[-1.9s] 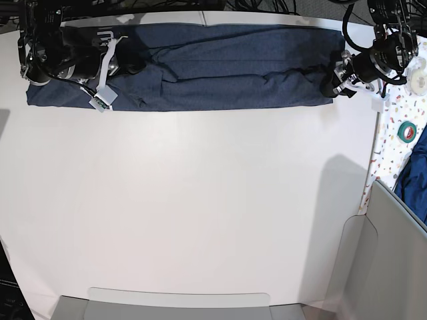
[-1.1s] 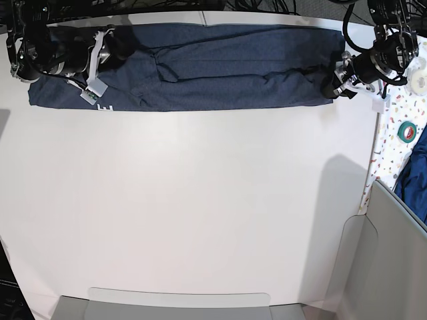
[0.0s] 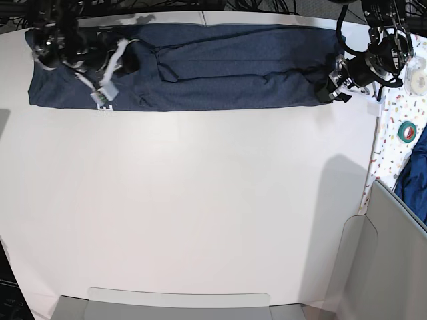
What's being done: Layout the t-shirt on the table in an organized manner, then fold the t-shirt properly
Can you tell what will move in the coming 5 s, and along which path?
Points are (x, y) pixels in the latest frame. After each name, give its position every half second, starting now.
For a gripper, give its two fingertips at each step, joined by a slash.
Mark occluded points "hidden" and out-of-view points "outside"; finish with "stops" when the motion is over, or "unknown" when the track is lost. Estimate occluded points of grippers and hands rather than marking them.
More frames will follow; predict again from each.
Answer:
navy blue t-shirt: (185, 67) (198, 62) (198, 62) (202, 66) (200, 70) (180, 75) stops
robot's left gripper: (324, 90)/(318, 96) (332, 95)/(326, 101) (371, 105)/(365, 114) (373, 94)/(368, 104) (372, 94)/(367, 104) (363, 84)/(356, 93) (353, 51)/(346, 56) (319, 49)/(312, 54) (308, 48)/(301, 52) (299, 46)/(297, 47) (300, 63)/(300, 63)
robot's right gripper: (138, 61)/(138, 61) (171, 49)/(171, 49) (141, 56)/(141, 56) (122, 37)/(122, 37) (108, 54)/(108, 54) (77, 67)/(77, 67) (78, 68)/(78, 68) (79, 68)/(79, 68) (80, 68)/(80, 68) (80, 69)/(80, 69) (95, 75)/(95, 75)

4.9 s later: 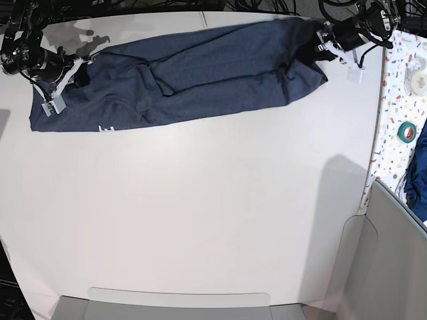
navy blue t-shirt: (182, 76) (181, 82) (182, 83) (163, 85) (153, 86) (146, 86) (142, 86) stops
robot's left gripper: (300, 57)/(300, 57) (301, 63)/(301, 63) (303, 71)/(303, 71) (261, 88)/(260, 88) (228, 83)/(227, 83) (192, 82)/(192, 81) (174, 89)/(173, 88) (165, 86)/(165, 86) (162, 94)/(152, 83) (190, 122)/(180, 114) (195, 119)/(179, 104)
robot's right gripper: (89, 75)/(89, 75) (87, 89)/(87, 89) (56, 97)/(56, 97) (34, 83)/(34, 83) (33, 68)/(33, 68) (34, 68)/(34, 68) (41, 64)/(41, 64) (42, 62)/(42, 62) (45, 64)/(45, 64) (58, 77)/(58, 77) (57, 77)/(57, 77)

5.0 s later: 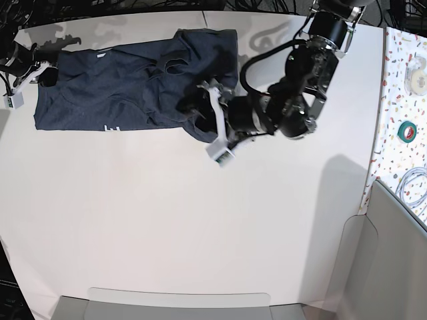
robot's left gripper: (195, 119)/(179, 104) (202, 138)/(183, 122) (207, 126)/(188, 111) (201, 115)/(184, 99) (189, 116)/(188, 115) (182, 116)/(181, 115) (181, 115)/(181, 114) (206, 123)/(202, 111) (200, 147)/(188, 134) (204, 145)/(182, 139) (200, 141)/(179, 134)
robot's right gripper: (57, 77)/(57, 77) (61, 75)/(61, 75) (62, 75)/(62, 75) (65, 74)/(65, 74) (65, 73)/(65, 73) (65, 73)/(65, 73) (72, 73)/(72, 73) (81, 73)/(81, 73) stops

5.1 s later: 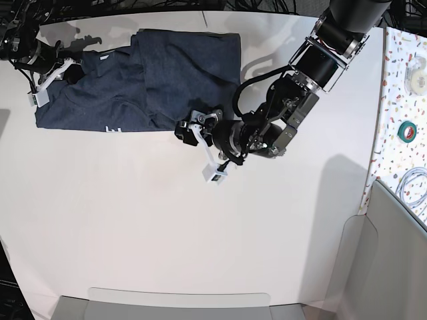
robot's left gripper: (199, 137)/(178, 131) (193, 139)/(192, 139) (179, 130)/(178, 130) (171, 112)/(170, 111) (173, 106)/(172, 103) (182, 118)/(176, 108) (203, 155)/(193, 142) (205, 104)/(197, 85) (183, 83)/(179, 63) (173, 93)/(169, 73) (173, 86)/(172, 81)

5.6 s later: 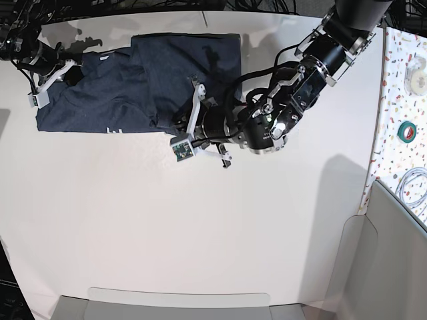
navy blue t-shirt: (145, 86) (145, 86) (145, 86) (145, 86) (145, 86) (144, 86) (144, 86) (145, 85) (155, 87) (176, 89) (192, 86)
robot's left gripper: (177, 120)/(176, 120) (183, 121)/(180, 114) (216, 173)/(204, 166) (242, 166)/(230, 161) (249, 145)/(237, 140) (251, 136)/(239, 131) (251, 136)/(239, 131) (299, 124)/(299, 123) (281, 81)/(281, 81) (262, 74)/(262, 74) (261, 73)/(261, 73)
robot's right gripper: (83, 75)/(83, 75) (83, 75)/(83, 75) (83, 75)/(83, 75) (78, 92)/(71, 93) (52, 88)/(36, 85) (55, 100)/(42, 92) (76, 105)/(64, 99) (73, 92)/(72, 92) (74, 103)/(73, 103) (128, 106)/(126, 106) (186, 102)/(185, 103)

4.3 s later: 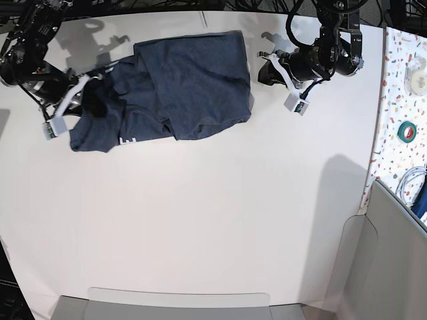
navy blue t-shirt: (168, 90) (187, 87) (198, 85) (206, 85) (210, 86) (213, 86) (212, 87) stops
robot's left gripper: (262, 74)/(262, 74) (261, 73)/(261, 73) (261, 73)/(261, 73) (258, 73)/(258, 73) (257, 73)/(257, 73) (257, 73)/(257, 73) (257, 72)/(257, 72) (263, 79)/(263, 79) (306, 96)/(306, 96) (245, 73)/(245, 73) (205, 34)/(205, 34)
robot's right gripper: (105, 109)/(103, 110) (168, 105)/(167, 106) (205, 88)/(203, 90) (218, 88)/(217, 90) (234, 86)/(232, 88) (243, 80)/(237, 91) (251, 83)/(242, 104) (230, 120)/(218, 140) (153, 154)/(136, 165) (166, 181)/(162, 184) (192, 170)/(192, 171)

